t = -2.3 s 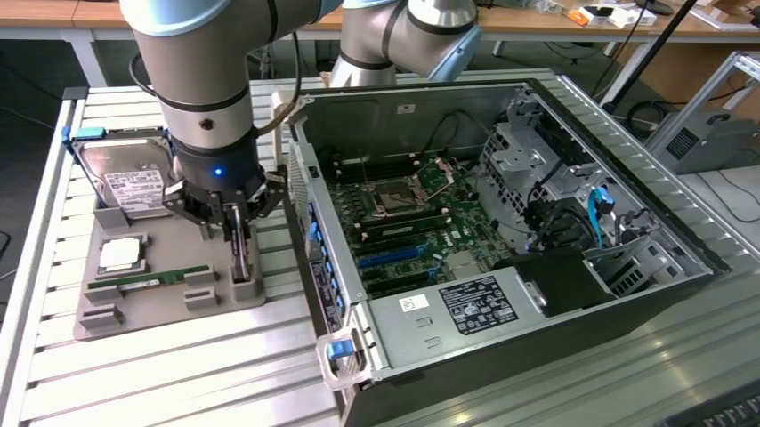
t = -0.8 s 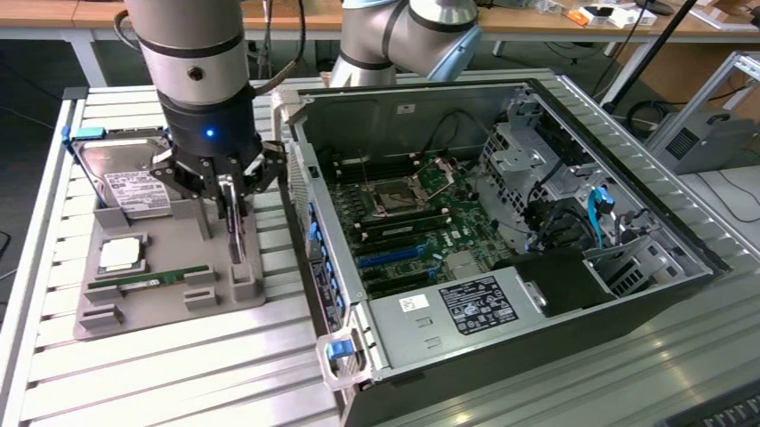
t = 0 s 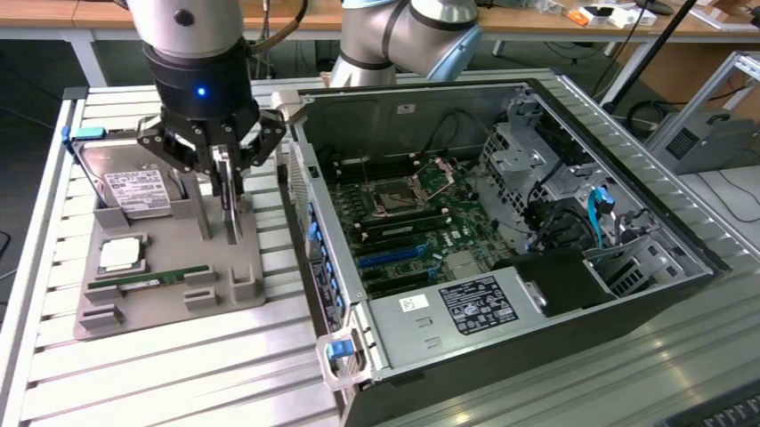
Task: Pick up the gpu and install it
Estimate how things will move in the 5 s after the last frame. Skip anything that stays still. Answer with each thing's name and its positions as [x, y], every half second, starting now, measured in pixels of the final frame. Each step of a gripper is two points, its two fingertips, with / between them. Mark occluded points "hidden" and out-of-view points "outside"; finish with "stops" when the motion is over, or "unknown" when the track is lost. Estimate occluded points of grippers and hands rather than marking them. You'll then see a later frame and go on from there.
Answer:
graphics card: [228, 197] [225, 184] [222, 170] [219, 154] [217, 139] [216, 133] [227, 130] [245, 128] [264, 127] [295, 125] [323, 122]
gripper: [236, 185]/[220, 186] [234, 172]/[217, 174] [232, 160]/[215, 161] [229, 143]/[211, 144] [227, 130]/[208, 131] [225, 121]/[206, 122] [227, 121]/[208, 122] [242, 119]/[224, 121] [274, 117]/[256, 118] [300, 114]/[283, 116] [327, 112]/[311, 113]

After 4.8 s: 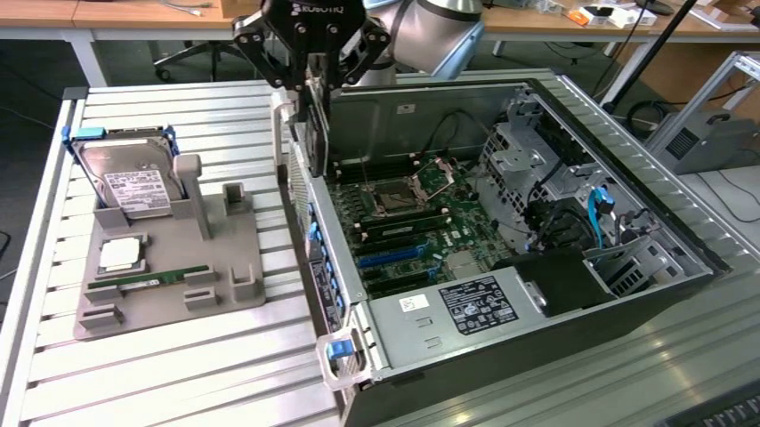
graphics card: [315, 123] [335, 121] [358, 119] [379, 117] [399, 116] [423, 114] [441, 112] [452, 112] [459, 111] [466, 109] [472, 108]
gripper: [318, 113]/[301, 114] [340, 111]/[324, 112] [360, 109]/[345, 110] [385, 107]/[370, 108] [405, 105]/[390, 106] [428, 103]/[414, 104] [449, 101]/[436, 102] [462, 100]/[449, 101] [469, 100]/[456, 101] [478, 99]/[465, 100] [486, 98]/[473, 99]

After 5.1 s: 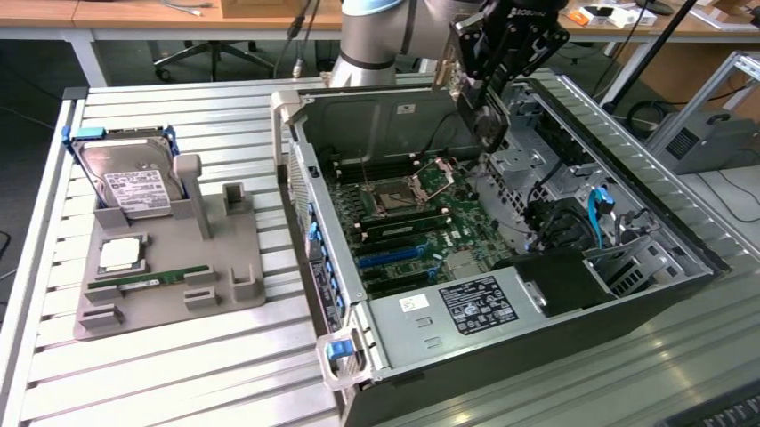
graphics card: [474, 108] [480, 106] [484, 106] [487, 106] [492, 105] [495, 105] [500, 104] [505, 104] [509, 105] stops
gripper: [488, 98]/[475, 99] [495, 98]/[482, 98] [500, 97]/[487, 98] [502, 97]/[489, 98] [509, 97]/[497, 97] [510, 97]/[498, 97] [517, 96]/[505, 97] [523, 96]/[511, 96] [525, 98]/[513, 98] [530, 103]/[518, 104] [530, 104]/[518, 104]

